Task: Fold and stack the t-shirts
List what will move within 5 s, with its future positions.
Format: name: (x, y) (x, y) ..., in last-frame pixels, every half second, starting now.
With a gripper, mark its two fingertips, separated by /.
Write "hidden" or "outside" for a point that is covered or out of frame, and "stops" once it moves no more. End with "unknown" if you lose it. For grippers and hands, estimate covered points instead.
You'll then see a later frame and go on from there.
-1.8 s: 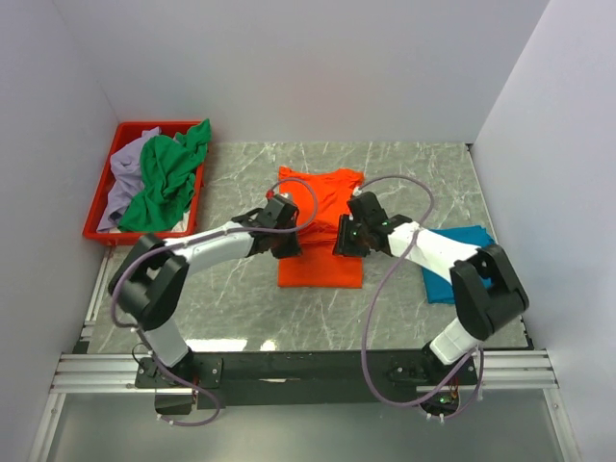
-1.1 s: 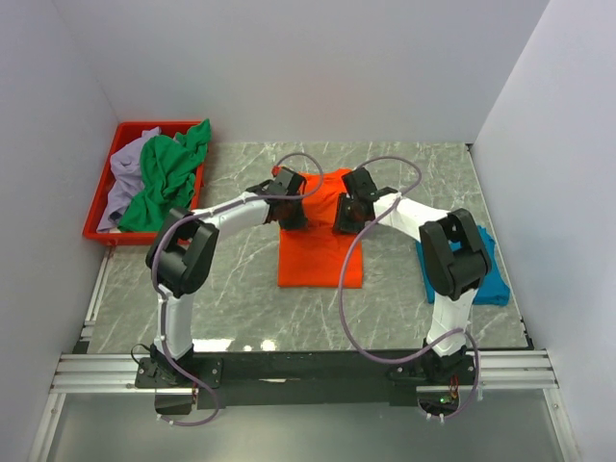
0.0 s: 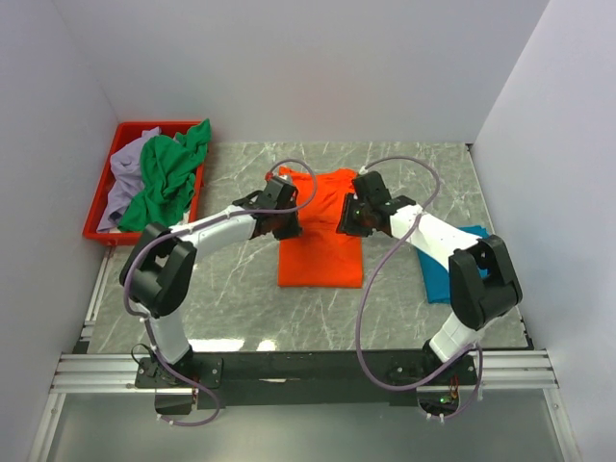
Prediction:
orange t-shirt: (321, 227) (321, 227) (321, 227) (321, 227) (321, 227) (321, 227) (321, 227) (321, 227) (321, 227) (318, 243) (316, 261)
robot's left gripper: (302, 234)/(302, 234) (295, 227)/(295, 227) (290, 226)/(290, 226) (273, 214)/(283, 209) (271, 274)/(281, 269) (273, 278)/(284, 272) (275, 280)/(284, 275) (278, 282)/(283, 279) (281, 282)/(283, 281) (280, 296)/(280, 296) (268, 326)/(278, 323)
robot's right gripper: (338, 230)/(347, 232) (337, 226)/(346, 228) (350, 221)/(359, 224) (367, 218)/(379, 223) (358, 273)/(369, 277) (357, 275)/(367, 280) (351, 271)/(359, 274) (354, 278)/(364, 282) (352, 280)/(362, 284) (358, 294)/(358, 294) (357, 319)/(367, 321)

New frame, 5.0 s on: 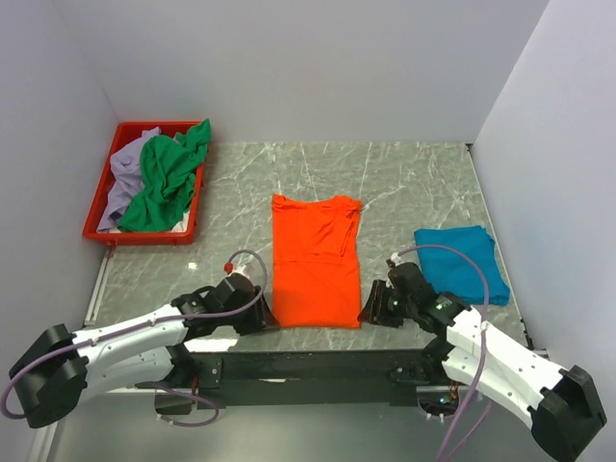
robot's left gripper: (267, 327)/(278, 323) (271, 295)/(284, 292) (275, 287)/(287, 283) (278, 289)/(289, 286) (279, 289)/(289, 286) (281, 288)/(290, 285) stops
robot's right gripper: (357, 317)/(368, 319) (352, 206)/(361, 210) (338, 196)/(346, 199) (337, 204)/(346, 207) (338, 205)/(342, 206) (337, 206)/(337, 206) (332, 206)/(341, 209) (334, 206)/(336, 207) (337, 205)/(338, 206) (351, 200)/(356, 202) (348, 204)/(356, 206)

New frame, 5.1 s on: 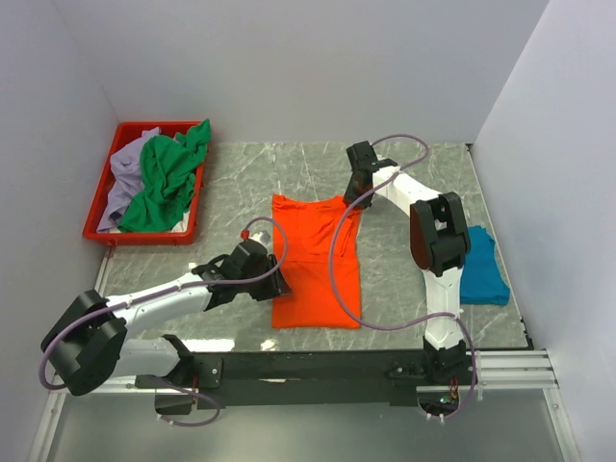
robot's left gripper: (283, 293)/(291, 290) (284, 292)/(291, 290) (284, 293)/(291, 291) (286, 295)/(292, 293) (286, 295)/(291, 294) (281, 288)/(290, 285) (271, 308)/(280, 304) (271, 322)/(281, 318) (280, 320)/(289, 316) (285, 318)/(285, 318) (271, 329)/(271, 329)
robot's right gripper: (348, 205)/(355, 207) (346, 209)/(346, 209) (342, 196)/(342, 196) (334, 194)/(334, 194) (323, 199)/(330, 201) (338, 168)/(351, 174) (359, 264)/(371, 269) (360, 299)/(370, 304) (358, 306)/(366, 310) (360, 310)/(360, 310) (356, 333)/(356, 333)

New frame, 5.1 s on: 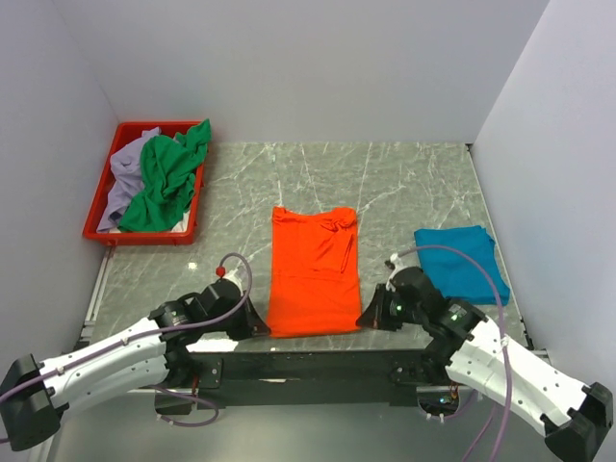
orange t-shirt: (314, 273) (315, 258) (315, 245) (313, 233) (314, 227) stops
robot's left gripper: (269, 329)/(269, 329) (273, 285)/(273, 285) (275, 230)/(275, 230) (277, 197)/(277, 197) (268, 195)/(278, 188) (285, 199)/(286, 199) (293, 193)/(293, 193) (286, 198)/(286, 198) (291, 188)/(295, 185) (330, 234)/(333, 233) (330, 238)/(333, 237)
robot's right gripper: (357, 322)/(357, 322) (360, 287)/(360, 287) (355, 230)/(355, 230) (349, 206)/(349, 206) (355, 191)/(360, 195) (348, 199)/(358, 205) (340, 207)/(348, 211) (350, 206)/(358, 211) (357, 199)/(371, 208) (350, 215)/(366, 223) (344, 218)/(360, 224)

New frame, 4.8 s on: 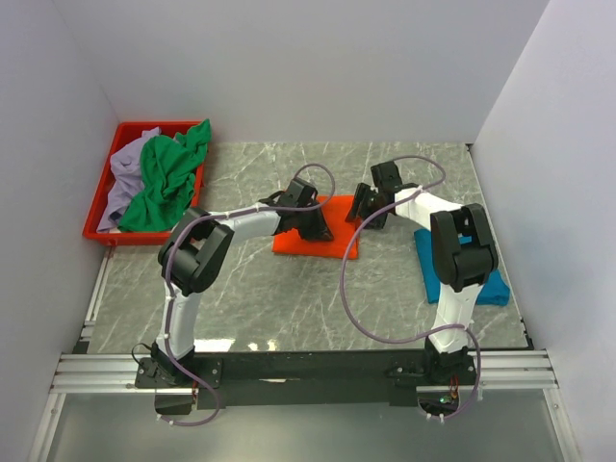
orange t-shirt: (317, 226) (316, 226) (327, 224) (371, 213) (422, 214) (448, 223) (459, 225) (459, 233) (462, 250) (465, 259) (465, 259)
robot's left gripper: (330, 238)/(333, 237) (331, 235)/(333, 234) (318, 211)/(320, 210) (306, 217)/(309, 216) (308, 218)/(311, 217) (315, 221)/(317, 220) (318, 222)/(321, 221) (319, 222)/(321, 222) (325, 227)/(327, 227) (321, 234)/(324, 234) (281, 249)/(285, 248)
robot's right gripper: (347, 219)/(364, 226) (340, 221)/(349, 224) (356, 225)/(356, 225) (409, 201)/(409, 201) (455, 209)/(455, 209) (477, 212)/(477, 212) (491, 211)/(491, 211) (491, 219)/(491, 219) (483, 242)/(492, 263) (442, 235)/(461, 258) (386, 241)/(413, 255)

